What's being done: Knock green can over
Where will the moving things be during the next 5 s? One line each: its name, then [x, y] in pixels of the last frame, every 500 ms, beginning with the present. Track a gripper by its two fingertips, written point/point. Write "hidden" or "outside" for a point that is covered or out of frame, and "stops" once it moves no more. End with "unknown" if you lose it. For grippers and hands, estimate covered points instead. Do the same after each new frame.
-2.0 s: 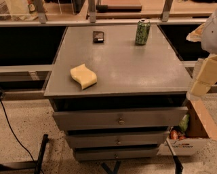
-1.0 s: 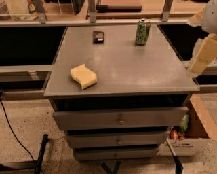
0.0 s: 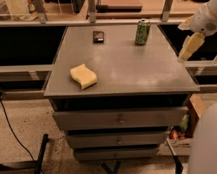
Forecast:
robot gripper: [180, 61]/[178, 27] [175, 60]/[174, 27] [172, 58]/[175, 25] [167, 53]/[175, 21] [161, 48]/[174, 17] [156, 45]/[171, 17] [151, 43]/[168, 18] [146, 43]/[162, 20] [141, 43]/[157, 22] [140, 42]/[157, 21] [139, 41]/[156, 21]

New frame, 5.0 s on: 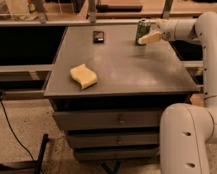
green can: [143, 32] [143, 32] [141, 32] [140, 33] [141, 33] [142, 34] [145, 34] [146, 33] [148, 35] [149, 38] [151, 41]
robot gripper: [139, 41]/[156, 21] [135, 41]/[151, 21] [135, 38]/[146, 23] [136, 34]/[143, 26] [138, 34]/[143, 26] [139, 35]/[143, 26] [142, 36]/[144, 27] [143, 35]/[144, 27] [144, 38]/[145, 29] [145, 41]/[147, 32] [147, 45]/[149, 35]

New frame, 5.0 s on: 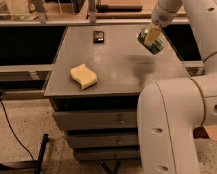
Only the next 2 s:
green can: [151, 41] [149, 50] [146, 57] [148, 61] [149, 66]
robot gripper: [147, 45]/[149, 35] [146, 53]/[147, 43] [143, 61]/[145, 51] [144, 70]/[147, 54] [145, 78]/[149, 56]

